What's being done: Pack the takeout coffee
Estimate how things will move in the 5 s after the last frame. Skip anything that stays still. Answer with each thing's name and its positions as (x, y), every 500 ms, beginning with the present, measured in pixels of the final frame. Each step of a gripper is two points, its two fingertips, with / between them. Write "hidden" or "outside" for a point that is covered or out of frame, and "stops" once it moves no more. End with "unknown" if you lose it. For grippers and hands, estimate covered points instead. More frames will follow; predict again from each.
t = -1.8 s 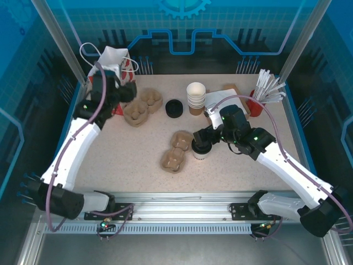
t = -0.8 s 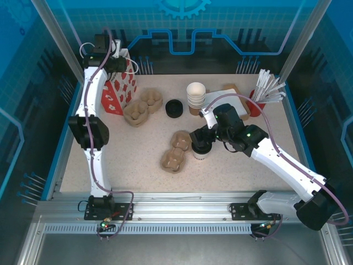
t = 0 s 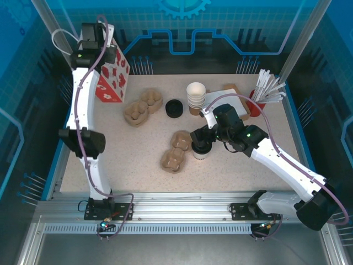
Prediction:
red and white paper bag: (105, 67) (128, 79) (134, 110) (141, 121) (147, 114) (145, 116) (149, 121) stops
brown pulp cup carrier: (177, 151) (177, 151) (177, 151) (177, 151) (177, 151) (177, 151) (170, 147) stops
robot's left gripper: (105, 49)/(106, 49) (128, 69)/(129, 69) (142, 102)/(143, 103) (149, 112)/(149, 112) (147, 102)/(147, 102) (153, 107)/(153, 108) (154, 107)/(155, 108) (152, 105)/(153, 105) (155, 105)/(155, 105) (156, 104)/(164, 111) (150, 117)/(162, 124)
robot's right gripper: (194, 133)/(210, 123) (200, 131)/(217, 120) (205, 136)/(223, 125) (205, 137)/(223, 126) (204, 137)/(221, 126) stops

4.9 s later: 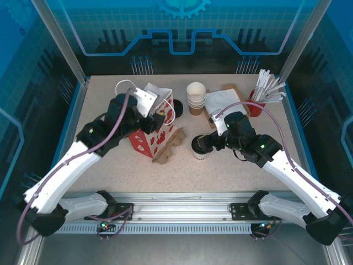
brown pulp cup carrier: (169, 146) (169, 146) (172, 148) (177, 151) stops
robot's left gripper: (150, 107)/(163, 115) (159, 152)/(170, 161) (166, 154)/(175, 162) (174, 159)/(182, 167) (174, 148)/(183, 152) stops

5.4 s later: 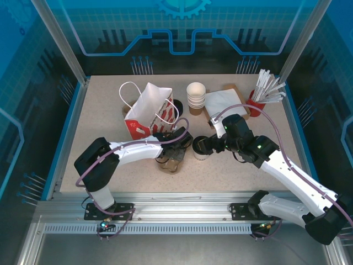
brown pulp cup carrier: (175, 152) (175, 152) (175, 152) (174, 152) (176, 156) (184, 135) (153, 100) (146, 94) (147, 96) (148, 98) (148, 101)
robot's left gripper: (171, 150)/(180, 153) (170, 151)/(179, 154) (171, 152)/(178, 155) (171, 151)/(178, 154) (171, 154)/(177, 157) (184, 142)/(189, 146) (150, 98)/(156, 99) (141, 91)/(147, 93) (143, 95)/(149, 97) (145, 97)/(151, 100) (145, 98)/(151, 100)
robot's right gripper: (202, 141)/(219, 131) (202, 141)/(219, 131) (202, 141)/(219, 131) (202, 142)/(219, 132) (203, 134)/(221, 124) (221, 113)/(242, 107) (195, 113)/(210, 108) (173, 119)/(180, 117) (175, 118)/(178, 118) stops

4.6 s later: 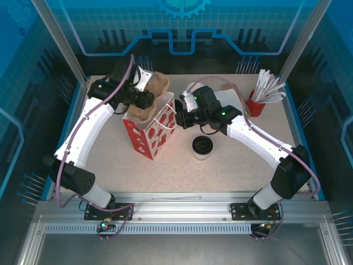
brown pulp cup carrier: (148, 98) (148, 101) (147, 105) (146, 108) (146, 110) stops
robot's left gripper: (145, 97)/(151, 100) (145, 99)/(151, 101) (144, 102)/(150, 104) (143, 107)/(149, 110) (142, 110)/(147, 112) stops
robot's right gripper: (176, 119)/(177, 118) (176, 118)/(177, 118) (176, 117)/(176, 117) (176, 118)/(176, 118) (176, 118)/(177, 118) (174, 117)/(179, 115) (170, 95)/(178, 93) (165, 94)/(172, 92) stops

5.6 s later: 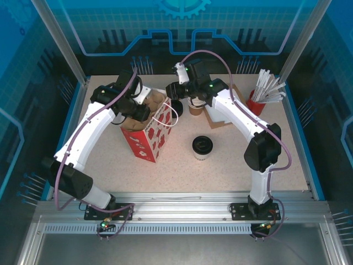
red and white paper bag: (147, 124) (146, 123) (147, 122) (149, 122) (150, 124) (152, 124) stops
brown pulp cup carrier: (145, 113) (146, 115) (148, 120) (150, 126) (152, 133) (154, 138) (156, 141) (156, 141) (156, 141) hidden hidden
robot's left gripper: (141, 113)/(146, 115) (143, 116)/(148, 118) (147, 120)/(152, 122) (149, 125)/(154, 127) (152, 135)/(158, 137) (153, 138)/(160, 141) (154, 136)/(166, 141) (155, 122)/(168, 127) (149, 95)/(164, 100) (176, 119)/(187, 128) (183, 131)/(193, 141)
robot's right gripper: (167, 91)/(173, 90) (164, 91)/(172, 90) (177, 95)/(187, 92) (184, 107)/(194, 104) (189, 111)/(199, 108) (189, 113)/(200, 110) (192, 116)/(204, 112) (194, 117)/(206, 114) (200, 125)/(212, 120) (201, 138)/(211, 137) (198, 142)/(206, 141)

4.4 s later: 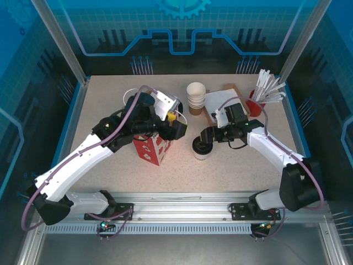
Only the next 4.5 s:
white coffee cup with black lid: (202, 148) (200, 150) (198, 152) (197, 155) (197, 155) (197, 155) (197, 155) (197, 155) (197, 154) (199, 133)
robot's left gripper: (176, 117)/(187, 126) (180, 127)/(191, 137) (188, 143)/(197, 157) (195, 142)/(204, 157) (194, 143)/(203, 158) (194, 144)/(202, 158) (193, 145)/(201, 159) (193, 145)/(201, 159) (193, 145)/(200, 157) (194, 130)/(202, 143)
robot's right gripper: (202, 137)/(212, 136) (199, 141)/(207, 140) (202, 139)/(211, 138) (227, 130)/(241, 133) (228, 131)/(243, 134) (228, 131)/(243, 134) (227, 132)/(242, 135) (227, 132)/(241, 135) (226, 133)/(241, 135) (230, 128)/(246, 131)

